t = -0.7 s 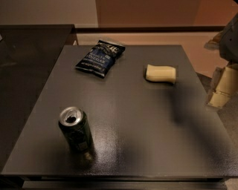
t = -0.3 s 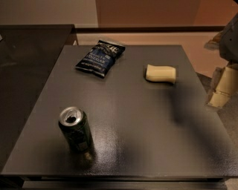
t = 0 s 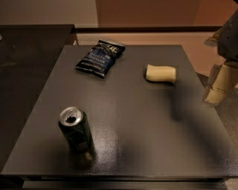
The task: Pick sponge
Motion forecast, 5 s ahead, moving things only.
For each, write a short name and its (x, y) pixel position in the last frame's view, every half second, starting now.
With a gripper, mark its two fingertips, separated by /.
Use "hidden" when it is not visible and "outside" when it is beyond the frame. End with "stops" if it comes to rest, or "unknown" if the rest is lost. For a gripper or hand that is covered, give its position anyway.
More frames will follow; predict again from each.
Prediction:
yellow sponge: (161, 74) (161, 74) (161, 74) (161, 74) (161, 74) (161, 75) (161, 75) (160, 77) (162, 75) (168, 69) (174, 62)
robot gripper: (208, 104)/(206, 43) (193, 95)/(197, 41) (182, 90)/(188, 43) (171, 89)/(178, 49) (164, 89)/(170, 54) (158, 89)/(163, 60) (153, 89)/(157, 65) (151, 82)/(154, 68) (153, 77)/(154, 66) (159, 72)/(160, 59) (165, 65)/(165, 51)

